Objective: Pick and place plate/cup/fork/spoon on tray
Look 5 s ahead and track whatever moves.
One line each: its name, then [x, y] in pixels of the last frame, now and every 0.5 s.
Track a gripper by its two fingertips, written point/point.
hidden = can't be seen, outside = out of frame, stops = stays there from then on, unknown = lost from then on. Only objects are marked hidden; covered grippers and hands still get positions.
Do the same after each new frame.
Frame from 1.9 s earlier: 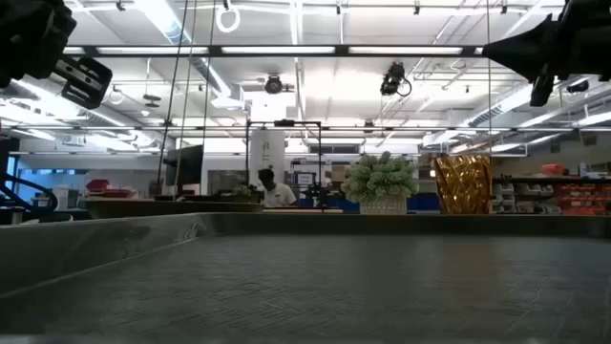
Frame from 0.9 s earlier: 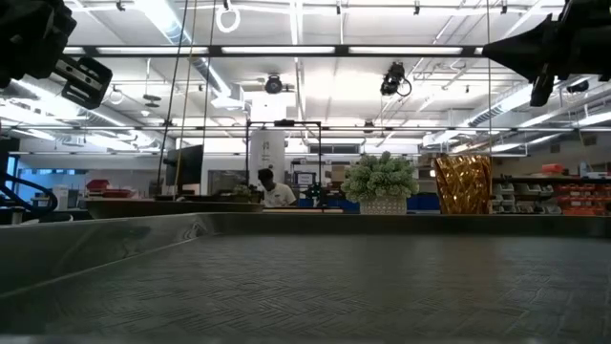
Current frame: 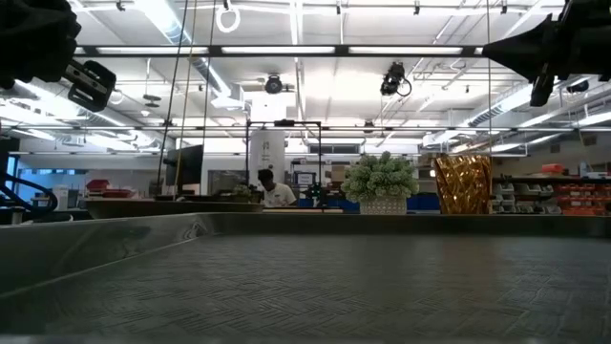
robot's left gripper: [70, 22]/[68, 21] [70, 23]/[68, 21] outside outside outside outside outside outside [147, 28]/[146, 25] [154, 47]/[150, 38] [154, 47]/[150, 38]
robot's right gripper: [483, 52]/[483, 52] [483, 51]/[483, 52] [483, 51]/[483, 52] [483, 52]/[483, 52] [484, 49]/[484, 49] [481, 67]/[481, 68] [478, 88]/[478, 88] [464, 117]/[465, 117] [447, 124]/[451, 127] [447, 142]/[450, 143] [451, 150]/[453, 150]

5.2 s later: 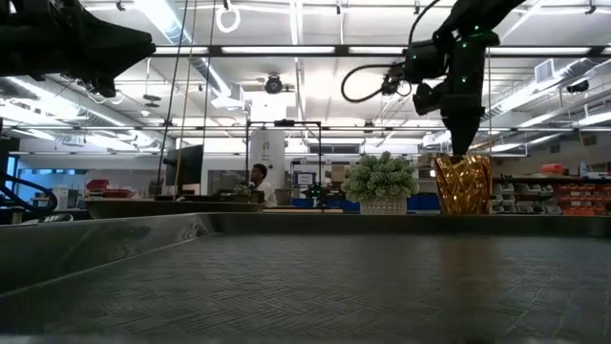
gold faceted cup: [464, 187] [464, 187] [463, 186] [465, 186] [476, 173] [490, 157] [517, 154] [547, 154] [577, 155] [584, 168] [589, 178]
robot's right gripper: [455, 159]/[456, 160] [457, 170]/[457, 170] [457, 171]/[457, 171] [457, 170]/[457, 170] [465, 157]/[465, 157] [480, 141]/[480, 141] [495, 130]/[495, 130] [516, 120]/[516, 120] [557, 134]/[557, 134] [574, 144]/[574, 145] [574, 154]/[573, 155]

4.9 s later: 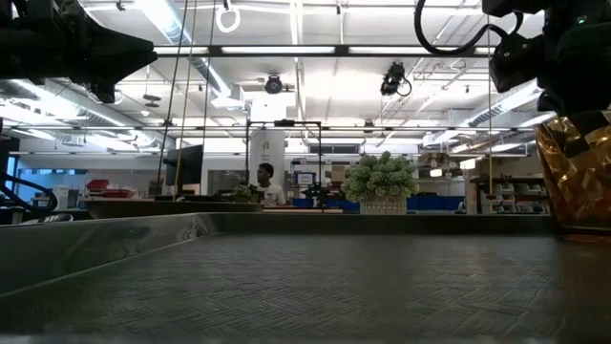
robot's left gripper: [155, 56]/[152, 47] [156, 57]/[153, 48] [156, 60]/[154, 52] [158, 97]/[160, 90] [167, 125]/[169, 122] [170, 159]/[175, 154] [170, 177]/[180, 169] [181, 187]/[191, 180] [175, 195]/[185, 190] [158, 203]/[166, 200] [152, 206]/[158, 204]
robot's right gripper: [577, 153]/[576, 154] [568, 145]/[566, 148] [544, 97]/[540, 107] [415, 77]/[415, 86] [370, 92]/[371, 102] [347, 113]/[347, 122] [333, 111]/[332, 120] stops

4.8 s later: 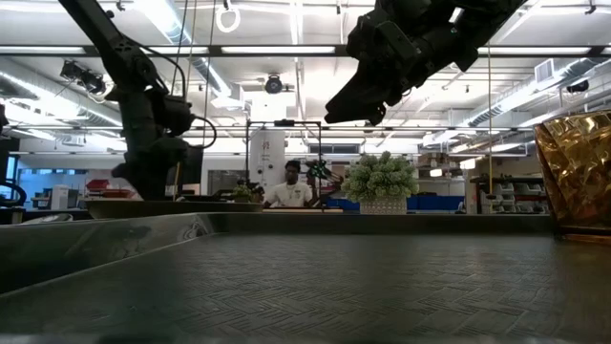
dark round plate: [175, 211] [175, 211] [178, 211] [195, 196] [224, 175] [256, 154] [342, 148] [463, 154] [544, 210] [552, 220] [554, 223]
robot's left gripper: [153, 206]/[161, 203] [145, 209]/[149, 208] [146, 211]/[146, 211] [163, 200]/[163, 200] [189, 181]/[189, 181] [214, 158]/[214, 157] [262, 156]/[262, 156] [327, 177]/[328, 176] [374, 195]/[375, 195] [379, 205]/[380, 204] [373, 211]/[395, 203]
robot's right gripper: [330, 108]/[329, 118] [330, 108]/[329, 118] [329, 107]/[328, 117] [334, 109]/[333, 119] [350, 88]/[349, 98] [361, 78]/[360, 86] [395, 63]/[392, 72] [446, 42]/[436, 54] [485, 14]/[466, 30] outside/[482, 18] outside/[487, 14]

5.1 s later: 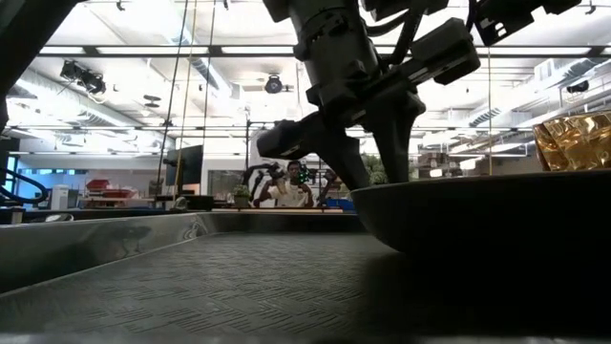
fork with orange handle: hidden hidden hidden hidden hidden hidden hidden hidden hidden [52, 176] [161, 170]
robot's left gripper: [376, 210]/[403, 201] [326, 171]/[350, 160] [211, 158]/[232, 155] [70, 151]/[101, 159] [36, 169]/[56, 177] [59, 235]/[90, 235] [54, 255]/[88, 255] [59, 259]/[73, 259] [62, 253]/[67, 254] [79, 180]/[84, 180] [214, 165]/[220, 163]
robot's right gripper: outside/[487, 14] outside/[487, 16] [508, 3]/[483, 20] outside/[490, 12] outside/[495, 4] stops

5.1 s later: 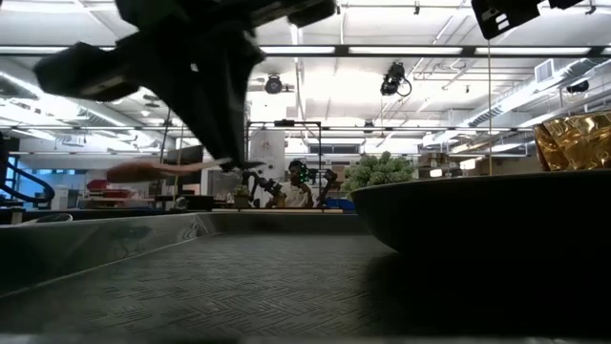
fork with orange handle: [183, 169] [248, 216] [266, 247] [275, 254] [284, 260] stops
robot's left gripper: [234, 165]/[239, 164] [290, 192]/[293, 191] [301, 220]/[307, 219] [298, 248]/[304, 247] [296, 250]/[312, 247] [271, 235]/[301, 231] [179, 164]/[204, 163] [44, 146]/[59, 152] outside outside outside
robot's right gripper: outside/[496, 4] outside/[499, 5] outside/[500, 4] outside/[502, 1] outside/[512, 10] outside/[517, 10] outside/[517, 11] outside/[516, 7] outside stops

